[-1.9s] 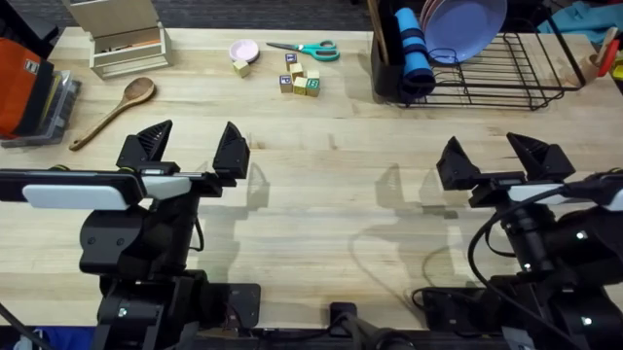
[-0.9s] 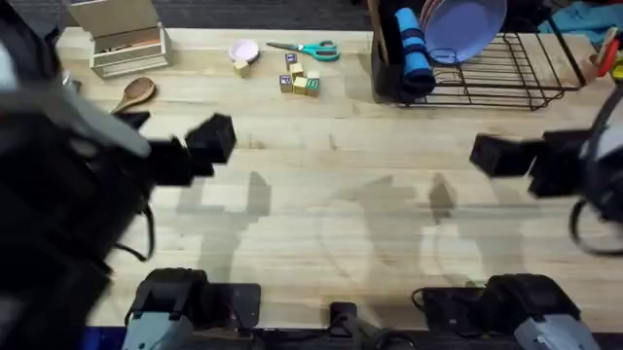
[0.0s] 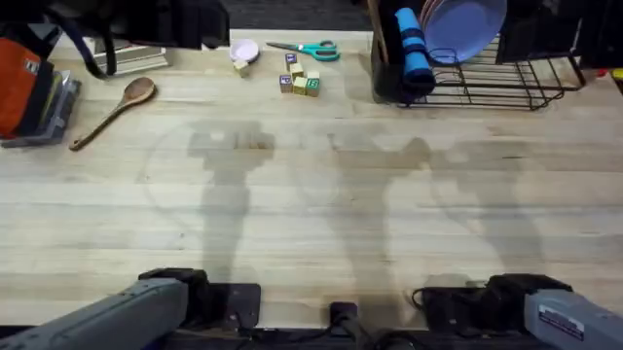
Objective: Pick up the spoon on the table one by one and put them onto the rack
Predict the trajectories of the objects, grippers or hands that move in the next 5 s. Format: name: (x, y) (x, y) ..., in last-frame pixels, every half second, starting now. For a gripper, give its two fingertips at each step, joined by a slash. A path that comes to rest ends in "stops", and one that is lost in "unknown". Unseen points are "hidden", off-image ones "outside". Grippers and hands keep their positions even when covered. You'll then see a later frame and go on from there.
wooden spoon: (114, 112) (114, 112) (114, 112) (114, 112) (114, 112) (114, 112) (114, 112) (114, 112) (116, 113) (119, 113) (118, 96)
robot's left gripper: (143, 32)/(209, 37) (108, 32)/(179, 40) outside/(62, 26) (17, 53)/(82, 54) (74, 89)/(122, 87) (83, 101)/(128, 101) (101, 104)/(140, 104) (104, 111)/(132, 109) (110, 112)/(118, 111) (115, 110)/(115, 110) (120, 106)/(120, 106)

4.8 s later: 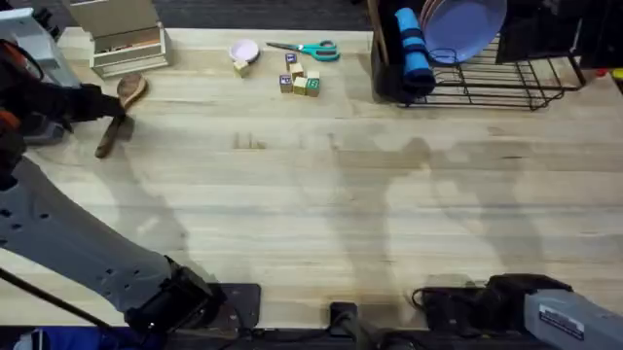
wooden spoon: (121, 113) (113, 70) (120, 24) (186, 4) hidden hidden hidden hidden (421, 16) (428, 27) (414, 33)
robot's left gripper: (118, 110)/(119, 110) (107, 73)/(107, 73) (115, 16)/(115, 16) outside outside outside outside outside outside (432, 28)/(432, 28) (409, 41)/(409, 42)
robot's right gripper: (508, 46)/(579, 44) (508, 46)/(579, 44) (508, 46)/(579, 43) (510, 35)/(583, 32) stops

